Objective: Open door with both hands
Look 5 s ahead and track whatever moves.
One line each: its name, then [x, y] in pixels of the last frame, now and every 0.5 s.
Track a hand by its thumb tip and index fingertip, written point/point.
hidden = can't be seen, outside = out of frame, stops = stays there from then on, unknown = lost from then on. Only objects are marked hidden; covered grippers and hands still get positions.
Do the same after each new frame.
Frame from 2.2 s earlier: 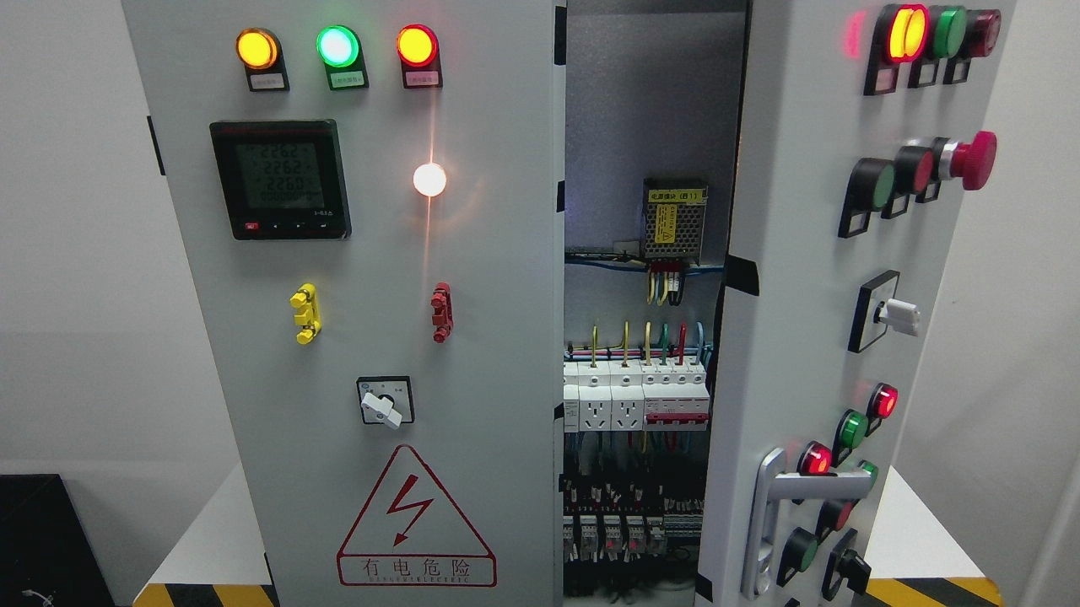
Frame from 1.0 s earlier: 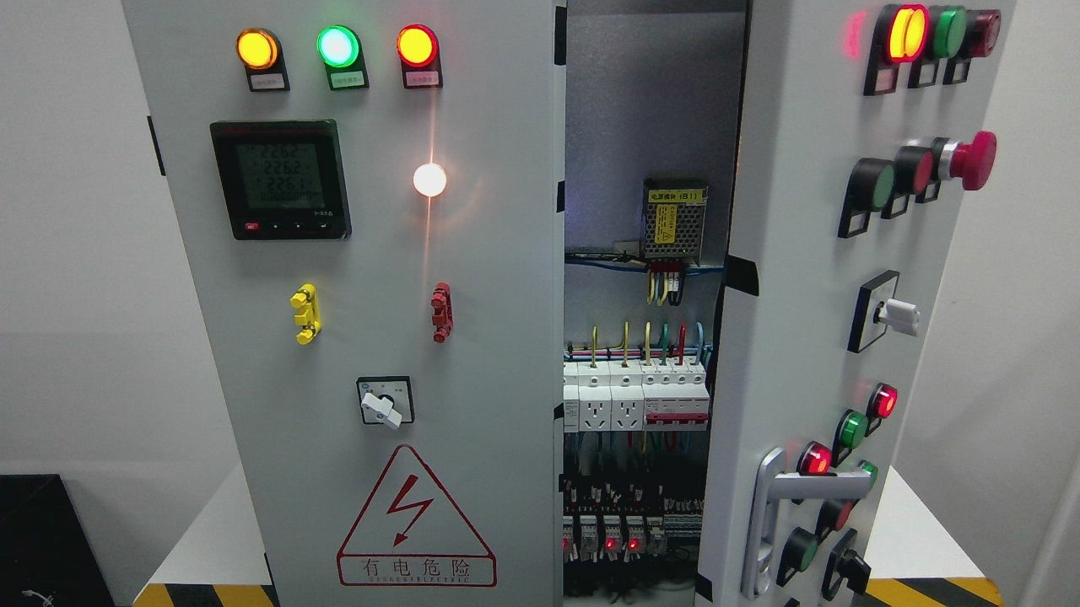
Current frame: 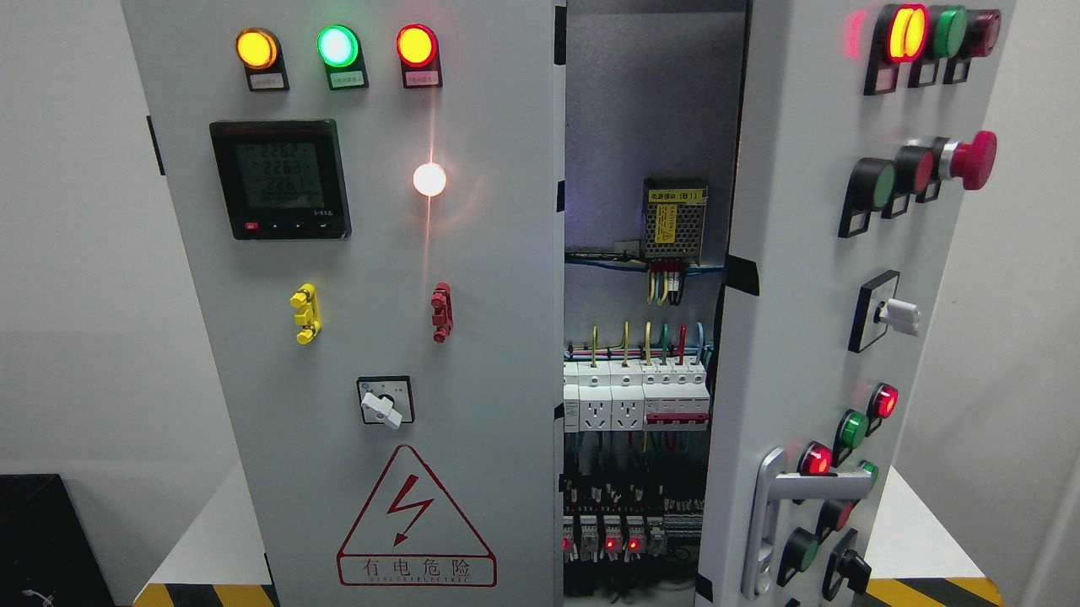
left robot hand: outside outside outside outside [435, 604]/[533, 563] [403, 523]/[521, 491] [382, 429]/[521, 411] [379, 335]/[545, 332] [432, 297]/[605, 306] [498, 274]/[672, 295] [552, 256]/[728, 284]

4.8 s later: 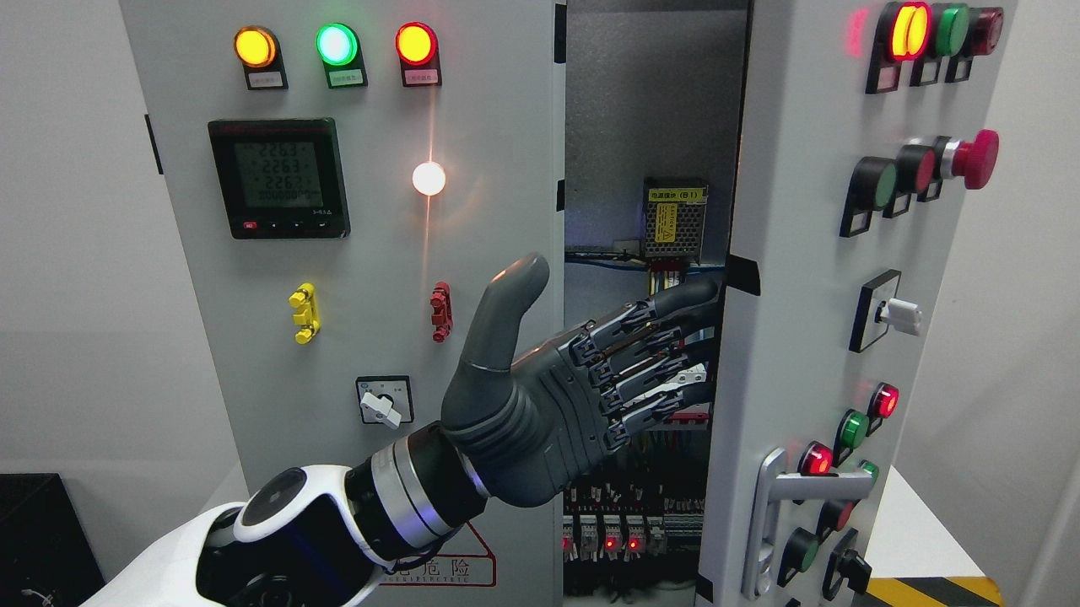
grey cabinet door with handle and buttons: [839, 293] [845, 293] [852, 293] [880, 294] [921, 297] [966, 302] [987, 313] [995, 323] [997, 329] stops
left robot hand: [538, 260]/[714, 288] [571, 256]/[740, 288] [602, 256]/[759, 293] [640, 270]/[803, 315] [697, 296]/[865, 345] [760, 311]/[932, 366] [844, 303]/[1029, 364] [933, 294]/[1074, 357] [1021, 295]/[1078, 370] [1071, 297]/[1078, 384] [1078, 306]/[1078, 400]

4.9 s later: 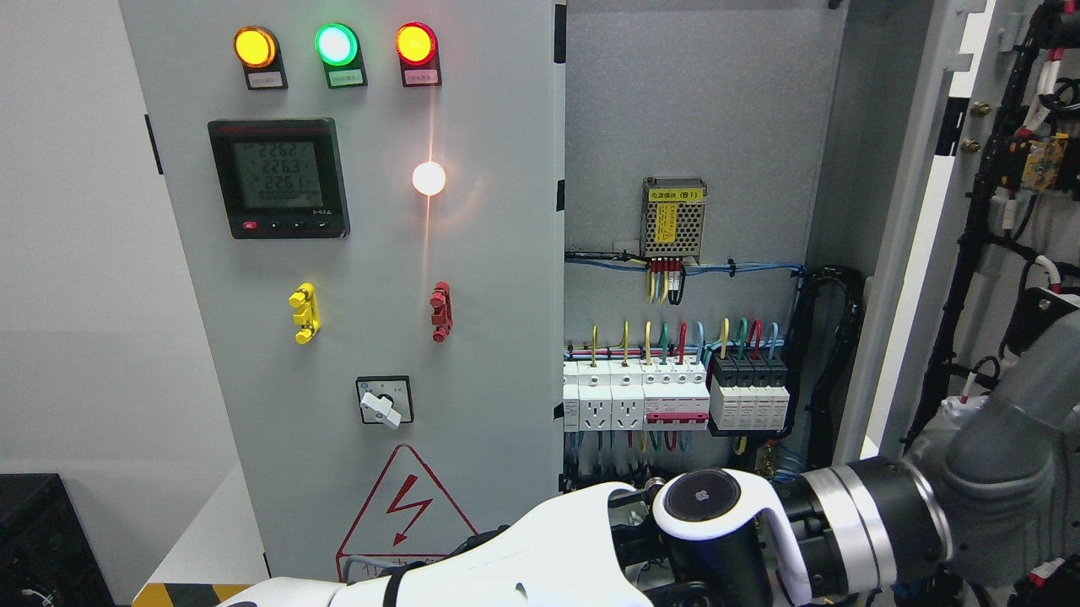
left robot hand: [1078, 303]/[1078, 398] [1078, 317]/[1078, 411] [1078, 307]/[1078, 393] [938, 328]/[1073, 391] [764, 421]/[907, 466] [582, 532]/[699, 559] outside outside outside outside outside

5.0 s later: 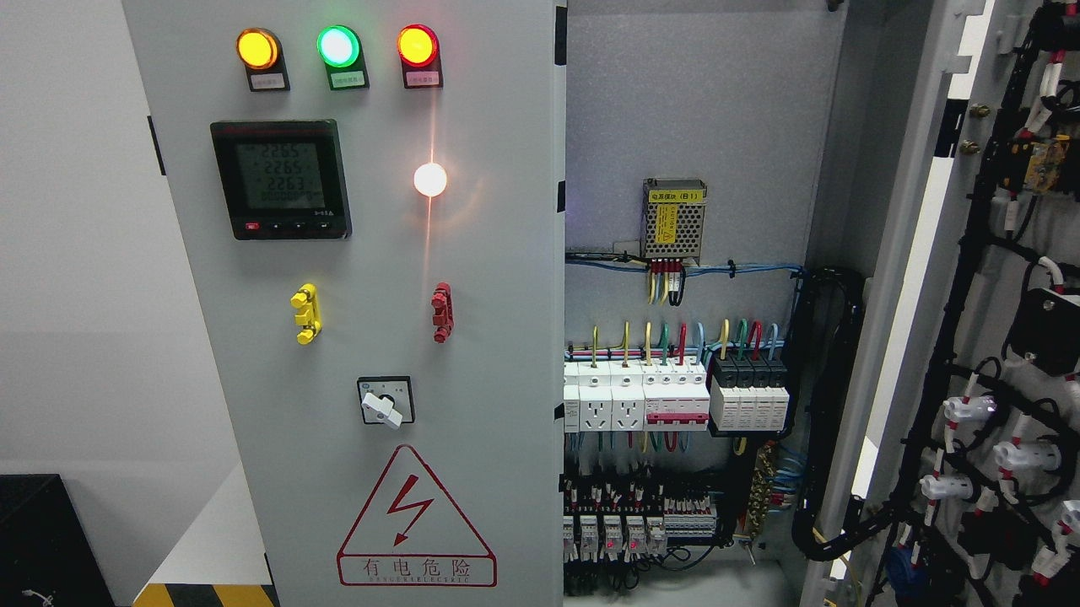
right robot hand: outside outside outside outside outside outside outside [722, 605]/[673, 535] [697, 560]/[650, 485] [680, 507]/[640, 444] [663, 454]/[630, 403]

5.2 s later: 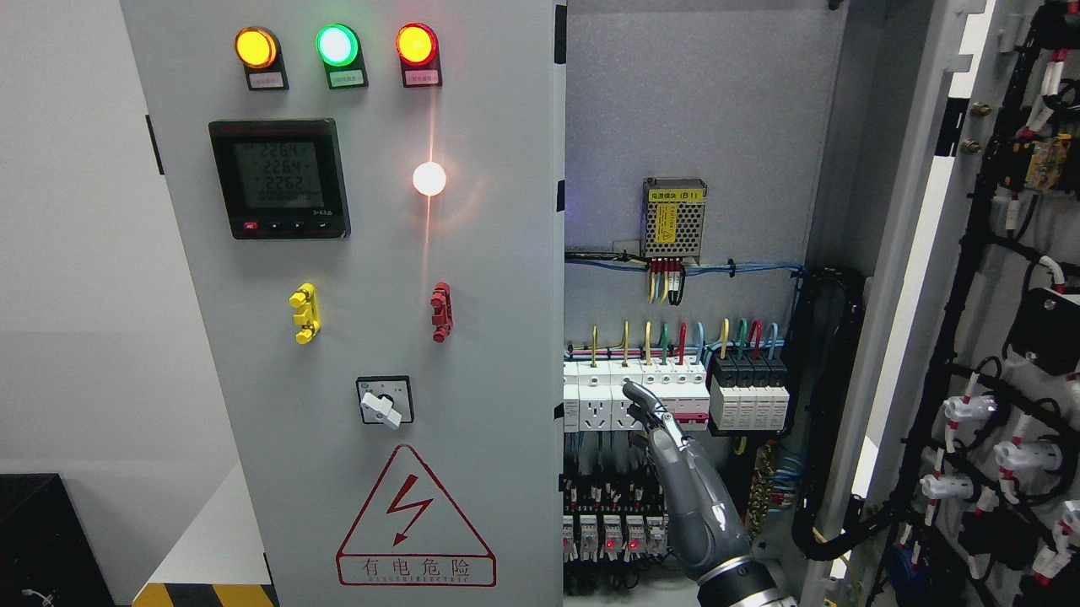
right robot hand: [656, 432]/[626, 386] [642, 406]/[616, 371] [628, 387]/[605, 358] [615, 375]/[591, 349] [612, 363]/[584, 340] [608, 356]/[574, 337] [608, 350]/[569, 335] [613, 343]/[570, 333] [615, 338]/[570, 330] [619, 331]/[569, 325] [622, 327]/[569, 324]

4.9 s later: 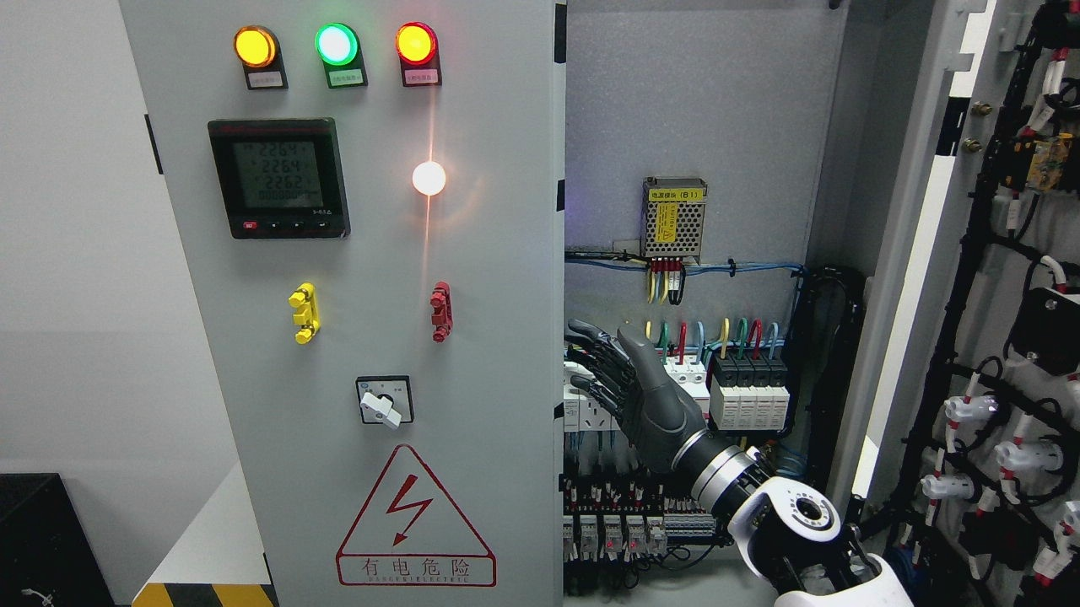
right robot hand: [623, 327]/[570, 324] [621, 329]/[565, 325] [619, 330]/[561, 325] [616, 329]/[557, 325] [608, 335]/[550, 330] [604, 334]/[547, 330] [602, 337]/[545, 333] [600, 339]/[543, 336] [597, 339]/[542, 341] [601, 332]/[543, 336] [606, 332]/[545, 332]

